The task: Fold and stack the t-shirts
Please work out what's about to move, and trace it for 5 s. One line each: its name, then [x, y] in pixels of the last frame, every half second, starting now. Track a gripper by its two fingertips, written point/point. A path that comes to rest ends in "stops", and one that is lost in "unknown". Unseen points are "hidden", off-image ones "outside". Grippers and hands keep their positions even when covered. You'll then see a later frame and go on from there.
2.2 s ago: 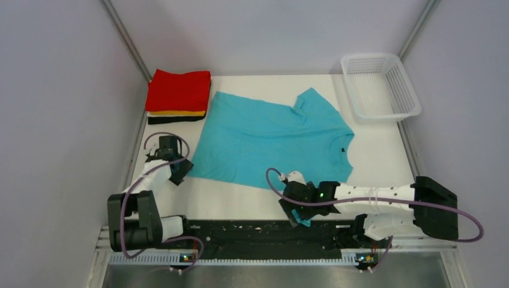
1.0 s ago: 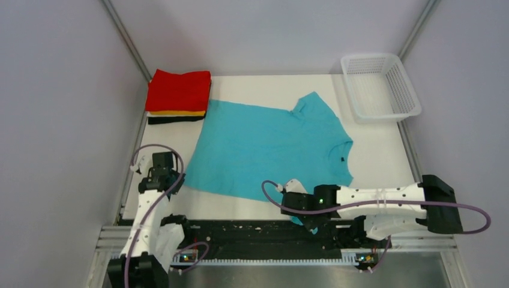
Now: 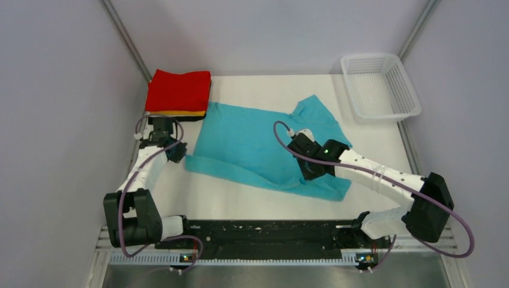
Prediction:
turquoise t-shirt: [270, 149] [270, 148] [270, 147] [270, 147] [270, 147] [270, 146] [269, 145] [269, 145] [273, 154] [277, 163] [277, 168]
robot's left gripper: [184, 154]/[184, 154] [184, 149]/[184, 149] [177, 148]/[187, 132] [182, 157]/[194, 142] [181, 162]/[194, 148] [181, 163]/[194, 148] [192, 155]/[206, 141] [213, 153]/[227, 142] [212, 167]/[225, 156] [214, 186]/[227, 175] [208, 186]/[223, 174]
robot's right gripper: [310, 174]/[311, 174] [313, 162]/[314, 162] [310, 139]/[331, 136] [292, 165]/[313, 163] [274, 163]/[292, 162] [260, 145]/[280, 144] [286, 164]/[308, 162] [298, 171]/[318, 172] [312, 175]/[332, 182] [317, 179]/[337, 189] [323, 177]/[342, 190]

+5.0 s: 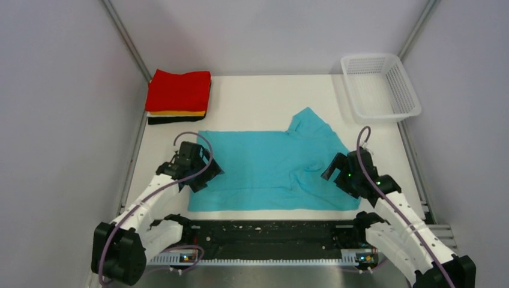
turquoise t-shirt: [277, 168] [277, 168] [277, 168] [277, 168] [277, 168] [277, 168] [277, 168] [277, 168] [276, 169] [275, 171] [275, 180]
robot's left gripper: [207, 184]/[222, 172] [187, 145]/[205, 132] [194, 132]/[201, 128] [197, 134]/[203, 130] [203, 134]/[203, 134] [201, 137]/[201, 137] [200, 137]/[200, 137] [200, 137]/[200, 137] [201, 138]/[201, 138] [199, 146]/[199, 146] [191, 157]/[191, 157]
robot's right gripper: [323, 175]/[343, 187] [316, 140]/[337, 149] [313, 139]/[334, 146] [313, 138]/[334, 145] [313, 138]/[334, 145] [303, 117]/[323, 121] [297, 106]/[310, 107] [304, 114]/[310, 114] [311, 119]/[312, 119] [320, 130]/[320, 130] [327, 151]/[328, 151]

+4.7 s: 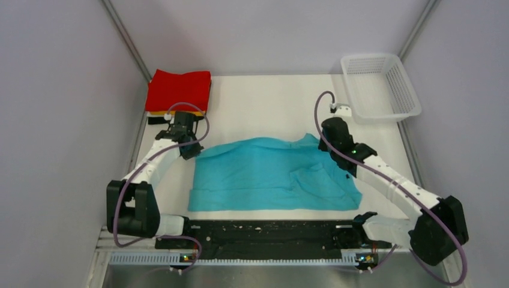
turquoise t-shirt: [275, 175] [274, 182] [274, 184] [274, 184] [274, 184] [272, 184] [272, 184] [268, 169] [275, 153] [281, 142] [282, 141]
robot's left gripper: [197, 154]/[197, 154] [189, 158]/[189, 158] [182, 172]/[193, 164] [176, 169]/[195, 154] [191, 171]/[210, 158] [190, 171]/[209, 158] [209, 172]/[228, 162] [214, 179]/[233, 169] [249, 189]/[269, 181] [287, 192]/[308, 189] [245, 182]/[267, 177]
robot's right gripper: [323, 138]/[324, 138] [330, 162]/[331, 162] [314, 198]/[320, 199] [304, 201]/[327, 202] [283, 180]/[306, 179] [267, 190]/[288, 184] [305, 178]/[326, 186] [301, 135]/[319, 145] [281, 98]/[297, 107] [269, 86]/[283, 92] [289, 98]/[310, 101]

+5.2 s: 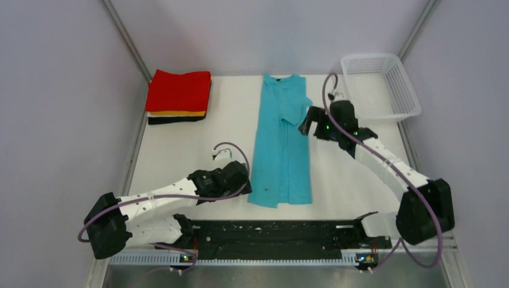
turquoise t-shirt: [282, 141] [282, 141] [283, 143] [283, 142] [284, 133] [282, 125] [282, 123] stops
robot's left gripper: [229, 192]/[250, 187] [244, 197]/[252, 195] [257, 197]/[257, 197] [257, 205]/[257, 205] [264, 162]/[264, 162] [261, 135]/[261, 135] [263, 127]/[264, 126] [256, 124]/[269, 118] [244, 131]/[262, 124] [221, 164]/[240, 156] [227, 163]/[246, 154]
robot's right gripper: [299, 128]/[319, 132] [303, 195]/[316, 198] [305, 203]/[306, 203] [304, 207]/[304, 208] [301, 182]/[301, 182] [304, 143]/[304, 143] [303, 132]/[303, 132] [296, 128]/[307, 132] [287, 130]/[301, 133] [262, 127]/[276, 128] [275, 126]/[292, 128]

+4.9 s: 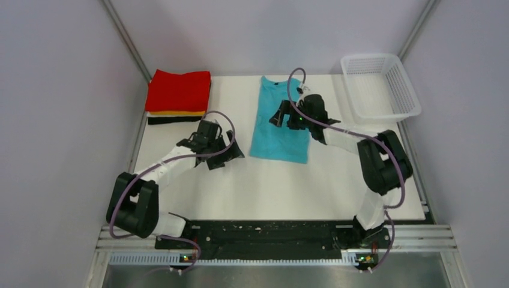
turquoise t-shirt: [281, 120] [281, 120] [279, 124] [277, 128] [274, 138] [272, 158] [270, 153] stops
robot's left gripper: [225, 165]/[244, 156] [244, 156]/[257, 150] [257, 155]/[257, 155] [257, 156]/[257, 156] [244, 172]/[244, 172] [231, 169]/[231, 169] [237, 131]/[237, 131] [252, 115]/[252, 115] [242, 119]/[261, 114] [249, 127]/[267, 120] [264, 126]/[280, 119]
robot's right gripper: [270, 120]/[287, 122] [304, 160]/[322, 167] [303, 162]/[318, 169] [302, 158]/[306, 160] [300, 176]/[300, 176] [297, 183]/[297, 183] [300, 153]/[301, 154] [305, 145]/[305, 145] [304, 129]/[312, 138] [276, 151]/[285, 156] [270, 162]/[278, 169]

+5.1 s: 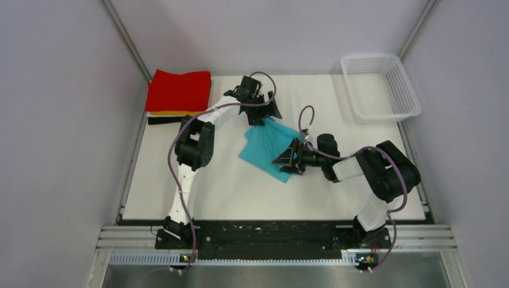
turquoise t-shirt: [271, 150] [276, 155] [276, 155] [279, 156] [263, 141] [227, 108] [201, 80] [187, 77] [179, 84] [181, 83] [189, 71]
robot's left gripper: [264, 124]/[280, 117] [250, 139]/[269, 132] [240, 148]/[259, 143] [263, 149]/[269, 148] [249, 133]/[250, 134] [204, 91]/[206, 92] [197, 67]/[198, 68] [180, 57]/[182, 57] [164, 75]/[166, 76] [173, 66]/[175, 66] [182, 52]/[185, 53]
robot's right gripper: [273, 162]/[281, 169] [290, 164]/[303, 169] [321, 152]/[340, 158] [328, 156]/[349, 164] [331, 156]/[352, 164] stops

